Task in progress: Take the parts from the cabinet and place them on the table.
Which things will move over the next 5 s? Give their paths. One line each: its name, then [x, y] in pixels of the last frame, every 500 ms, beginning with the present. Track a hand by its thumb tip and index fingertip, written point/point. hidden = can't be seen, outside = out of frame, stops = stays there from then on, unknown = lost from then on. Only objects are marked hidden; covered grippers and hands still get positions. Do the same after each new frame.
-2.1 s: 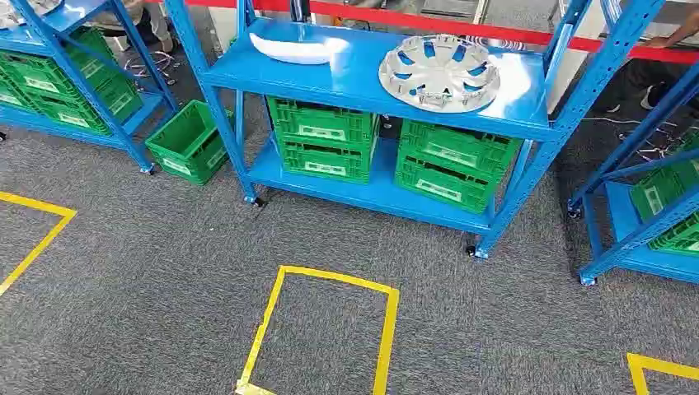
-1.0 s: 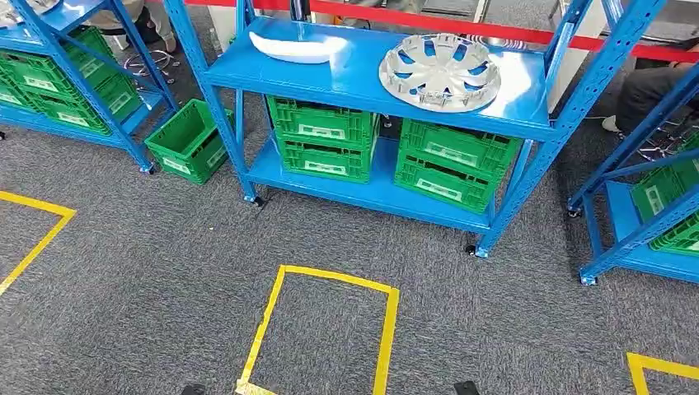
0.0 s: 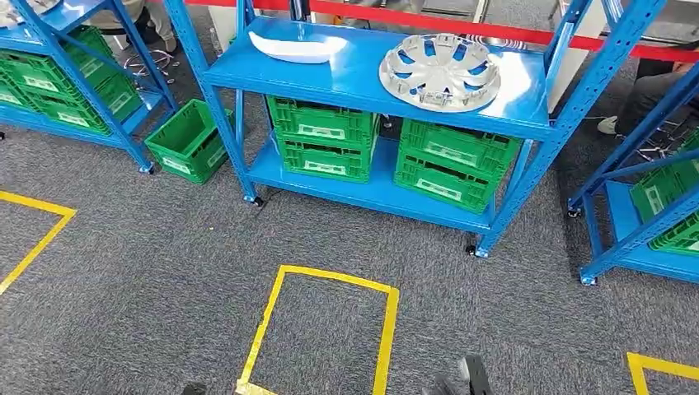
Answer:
silver wheel cover: [439, 73] [439, 73] [440, 73] [441, 74] [442, 75] [440, 74] [443, 76] [448, 81] [452, 88] [457, 98] [466, 115]
right robot hand: outside outside [401, 328]/[352, 235] [411, 301]/[334, 243] [421, 275]/[317, 252] [428, 271]/[320, 248] [431, 270]/[317, 249] [431, 273]/[316, 253] [433, 283]/[313, 261] [437, 285]/[314, 262] [430, 283]/[307, 260]

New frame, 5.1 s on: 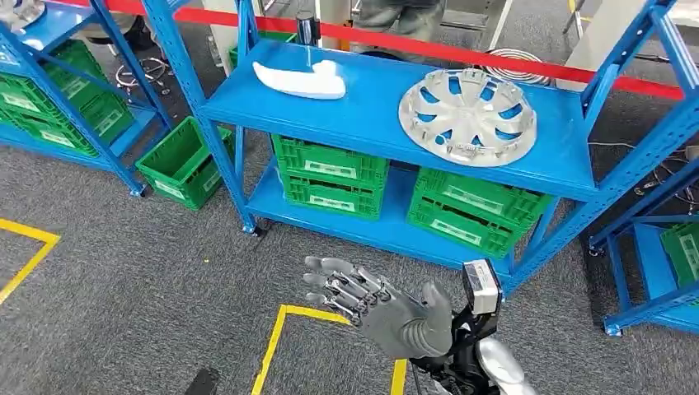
silver wheel cover: [467, 118] [464, 132] [471, 150] [484, 171] [489, 195] [484, 213] [455, 206] [412, 198] [399, 194] [393, 192] [388, 191]
right robot hand: [428, 283]/[306, 260] [428, 279]/[306, 258] [433, 277]/[307, 254] [439, 280]/[310, 254] [441, 280]/[311, 254] [441, 280]/[312, 254] [441, 280]/[312, 254] [439, 279]/[311, 253] [396, 289]/[334, 236] [354, 298]/[356, 219] [356, 294]/[357, 217]

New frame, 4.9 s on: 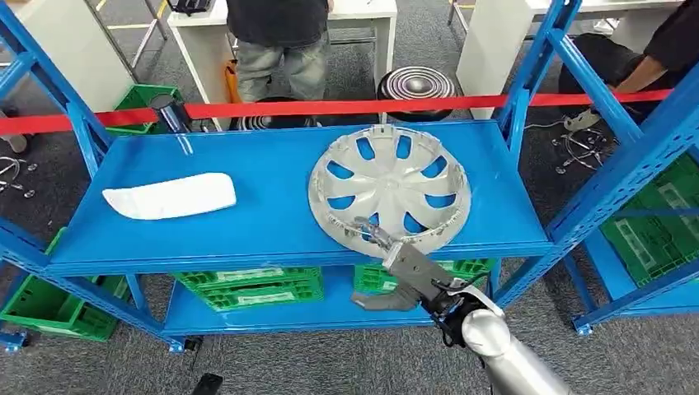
silver wheel cover: [390, 191] [381, 191] [382, 189] [383, 187] [377, 186] [385, 183] [376, 183] [383, 180] [389, 182] [400, 198] [413, 200]
right robot hand: [353, 298]/[354, 220] [371, 281]/[372, 205] [384, 277]/[381, 205] [393, 273]/[392, 201] [388, 261]/[384, 189] [380, 243]/[371, 176] [370, 247]/[359, 197] [373, 248]/[361, 213] [380, 249]/[371, 221] [391, 256]/[384, 233] [396, 258]/[390, 233]

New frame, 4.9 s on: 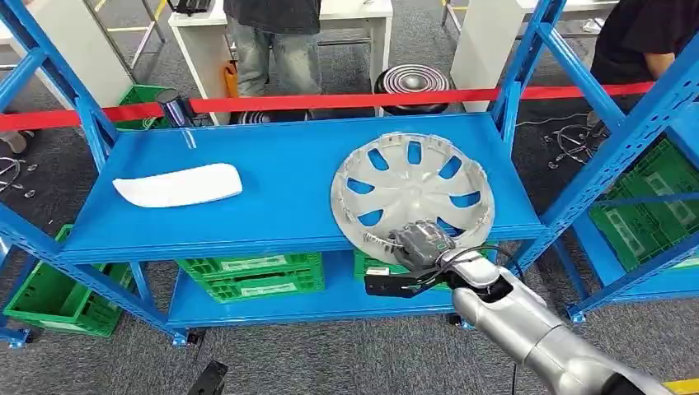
silver wheel cover: [413, 200] [412, 200] [342, 175] [316, 193] [302, 216] [289, 240] [278, 260] [269, 270] stops
right robot hand: [396, 259]/[390, 235] [394, 253]/[391, 228] [382, 217]/[392, 194] [397, 247]/[397, 220] [403, 272]/[392, 243] [406, 295]/[384, 266] [402, 320]/[382, 288] [402, 336]/[382, 300] [410, 337]/[390, 301] [418, 339]/[396, 302] [422, 341]/[400, 304]

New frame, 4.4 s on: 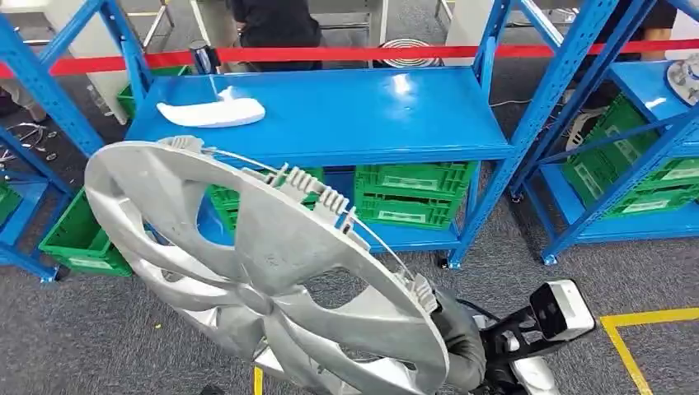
silver wheel cover: [268, 272] [271, 270] [274, 269] [277, 267] [274, 263] [273, 265] [275, 266] [275, 259] [268, 251] [263, 250] [262, 255]
right robot hand: [417, 338]/[395, 302] [421, 341]/[399, 303] [425, 343]/[403, 304] [428, 346]/[406, 306] [427, 342]/[405, 302] [427, 343]/[405, 304] [426, 343]/[405, 303] [422, 335]/[400, 296] [414, 325]/[392, 286] stops

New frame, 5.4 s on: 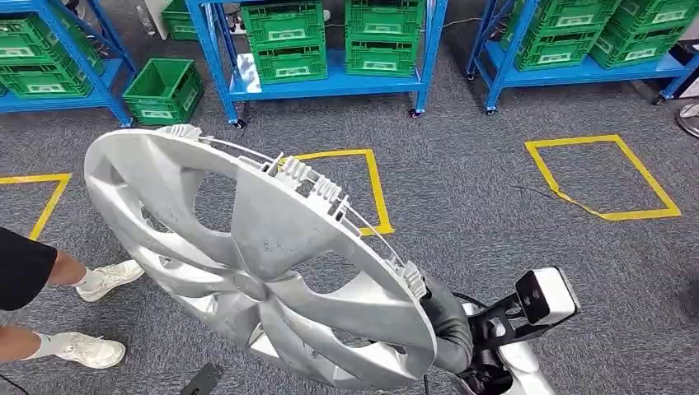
silver wheel cover: [261, 259] [263, 262] [262, 264] [258, 262] [266, 262] [281, 271] [291, 276] [285, 274] [282, 265] [278, 257] [273, 256]
right robot hand: [408, 327]/[387, 289] [410, 330]/[388, 291] [412, 337]/[391, 299] [410, 336]/[389, 298] [416, 342]/[395, 303] [423, 348]/[402, 310] [423, 350]/[401, 310] [419, 350]/[398, 311] [420, 345]/[399, 306] stops
human hand: outside outside [15, 158]/[17, 153] [55, 150]/[59, 144] [123, 135]/[130, 129] [153, 137]/[162, 134] [203, 120]/[211, 116] [200, 120]/[208, 116] [214, 115]/[222, 110] [234, 109]/[242, 105] [240, 108]/[249, 105]

